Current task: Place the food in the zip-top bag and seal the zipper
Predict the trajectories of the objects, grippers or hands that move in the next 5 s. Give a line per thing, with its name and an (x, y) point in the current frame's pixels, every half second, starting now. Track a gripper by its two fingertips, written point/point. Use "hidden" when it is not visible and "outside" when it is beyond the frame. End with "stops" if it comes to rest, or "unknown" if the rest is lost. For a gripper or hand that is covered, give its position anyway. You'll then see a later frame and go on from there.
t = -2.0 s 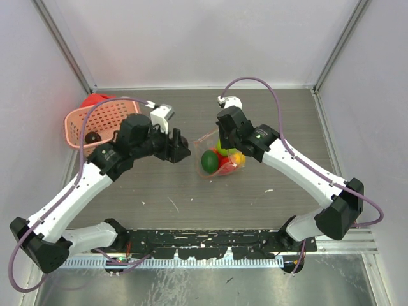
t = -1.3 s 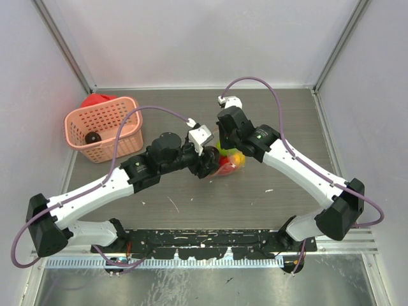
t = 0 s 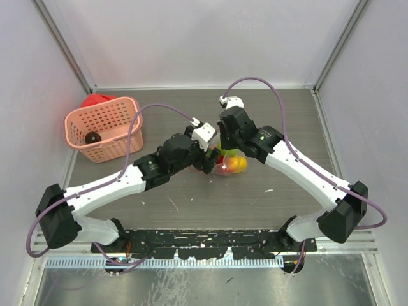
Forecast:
clear zip-top bag: (219, 155) (220, 155) (220, 155) (220, 155) (211, 154) (210, 154) (209, 153) (211, 154) (211, 152) (214, 151) (220, 151)
dark green avocado: hidden (208, 158) (209, 160) (209, 161) (201, 158) (198, 154) (196, 156) (200, 151) (202, 150) (205, 150) (209, 150)
green apple: (226, 148) (226, 148) (226, 148) (226, 148) (215, 152) (213, 150) (213, 151) (217, 149) (216, 151) (222, 150) (229, 148)
robot's left gripper: (202, 143)/(219, 158) (190, 151)/(209, 160) (187, 170)/(199, 171) (194, 172)/(196, 172) (201, 157)/(202, 157) (194, 155)/(195, 155) (207, 152)/(207, 152) (190, 153)/(190, 152) (197, 148)/(198, 147) (192, 150)/(194, 150) (173, 142)/(187, 139)
robot's right gripper: (223, 140)/(223, 140) (223, 140)/(223, 140) (222, 141)/(223, 141) (222, 141)/(222, 141) (225, 141)/(226, 141) (234, 141)/(234, 141) (227, 143)/(227, 143) (235, 140)/(236, 140) (229, 141)/(229, 141) (231, 137)/(232, 137) (234, 136)/(234, 136)

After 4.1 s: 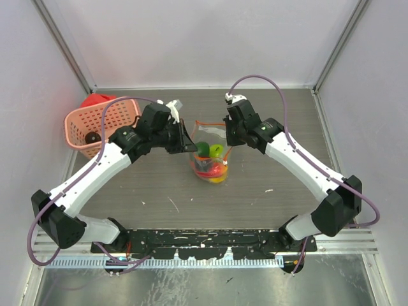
clear zip-top bag: (210, 151) (216, 151) (221, 150) (220, 151) stops
dark purple fruit: (203, 164) (208, 163) (213, 163) (212, 165) (211, 166) stops
dark purple fruit: (93, 138) hidden hidden hidden (93, 138) hidden hidden hidden hidden (113, 128) hidden
green apple: (216, 152) (224, 149) (230, 147) (229, 148) stops
robot's left gripper: (196, 148)/(196, 148) (190, 149)/(194, 148) (160, 135)/(177, 130) (101, 128)/(124, 117) (85, 133)/(108, 125) (86, 138)/(106, 133) (88, 139)/(106, 136) (92, 138)/(107, 135) (97, 136)/(104, 135) (92, 130)/(107, 126) (103, 136)/(120, 132)

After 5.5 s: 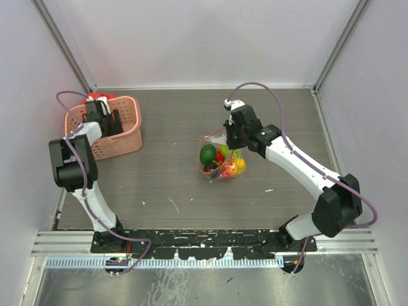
dark purple fruit: hidden hidden hidden hidden (125, 111) (156, 118) (186, 128) (204, 140) (214, 148) (218, 150) (221, 150)
robot's left gripper: (105, 134)/(121, 130) (108, 131)/(121, 129) (107, 128)/(119, 125) (104, 118)/(117, 113) (119, 115)/(130, 109) (154, 120)/(164, 116) (181, 128)/(191, 131) (205, 144)/(216, 154) (207, 147)/(219, 157) (207, 143)/(221, 155) (203, 143)/(219, 154)

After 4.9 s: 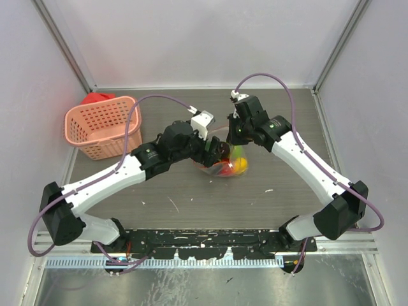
robot's left gripper: (204, 143)/(220, 154) (186, 148)/(206, 156) (145, 136)/(170, 137) (104, 127)/(128, 121) (85, 135)/(108, 129) (85, 142)/(107, 137) (85, 149)/(105, 144) (91, 150)/(105, 147) (91, 151)/(107, 147) (86, 141)/(104, 136) (89, 145)/(106, 141)

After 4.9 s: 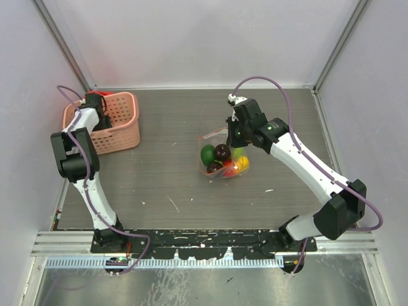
brownish-orange fruit: hidden hidden hidden hidden hidden hidden hidden (111, 115) (126, 112) (148, 110) (186, 130)
robot's left gripper: (89, 144)/(106, 141) (94, 145)/(107, 142) (89, 134)/(107, 131) (90, 138)/(110, 137) (92, 139)/(110, 138) (95, 138)/(110, 137) (96, 127)/(110, 125) (100, 116)/(114, 113) (112, 111)/(125, 106) (144, 115)/(156, 114) (187, 136)/(198, 142)

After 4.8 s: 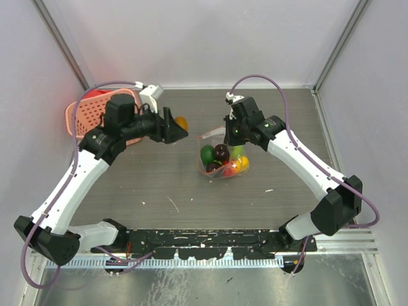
clear zip-top bag: (222, 154) (222, 153) (222, 153) (221, 152) (222, 152) (222, 153) (218, 154) (210, 156) (209, 157) stops
dark purple fruit: (214, 168) (214, 168) (213, 168) (213, 167) (214, 167) (214, 168) (211, 170) (206, 173) (204, 173) stops
dark purple fruit: (221, 152) (221, 152) (221, 152) (220, 151) (220, 151) (221, 151) (218, 153) (213, 155) (211, 156) stops
brownish-orange fruit: (180, 125) (201, 141) (210, 154) (204, 158) (206, 157) (206, 158) (204, 158) (201, 159) (198, 159) stops
dark green avocado: (207, 155) hidden hidden hidden (207, 153) (207, 153) (203, 154) (197, 156) hidden hidden hidden
green apple: (235, 152) (235, 152) (235, 152) (235, 152) (235, 152) (235, 152) (230, 152) (220, 153) (219, 155) stops
robot's left gripper: (175, 128)/(186, 132) (203, 145)/(215, 153) (203, 146)/(218, 155) (199, 144)/(217, 154) (187, 152)/(205, 156) (193, 163)/(200, 162) (197, 162)/(198, 162) (193, 155)/(194, 155) (190, 163)/(191, 163) (190, 159)/(191, 159) (189, 159)/(190, 159)
robot's right gripper: (226, 142)/(226, 142) (226, 142)/(226, 142) (226, 141)/(227, 141) (226, 141)/(226, 141) (226, 141)/(226, 141) (226, 142)/(226, 142) (226, 141)/(227, 141) (225, 139)/(226, 139) (215, 139)/(221, 138) (227, 147)/(241, 138) (221, 171)/(231, 158)

